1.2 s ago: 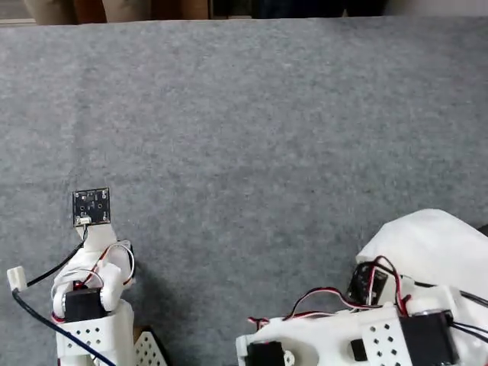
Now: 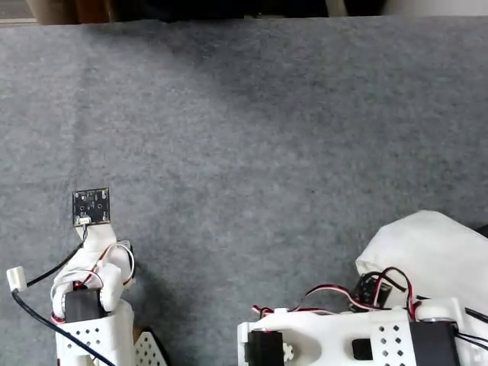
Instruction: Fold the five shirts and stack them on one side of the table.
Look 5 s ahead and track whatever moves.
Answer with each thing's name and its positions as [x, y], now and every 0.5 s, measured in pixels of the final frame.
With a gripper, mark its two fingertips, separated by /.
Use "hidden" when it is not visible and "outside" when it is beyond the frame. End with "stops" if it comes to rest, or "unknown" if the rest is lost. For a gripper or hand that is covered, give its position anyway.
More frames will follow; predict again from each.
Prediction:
right gripper: [393, 336]/[412, 314] [365, 298]/[380, 276] [338, 260]/[349, 237] [311, 223]/[317, 198] [305, 226]/[312, 217] [301, 244]/[307, 238] [300, 255]/[306, 249] [299, 262]/[305, 256] stops

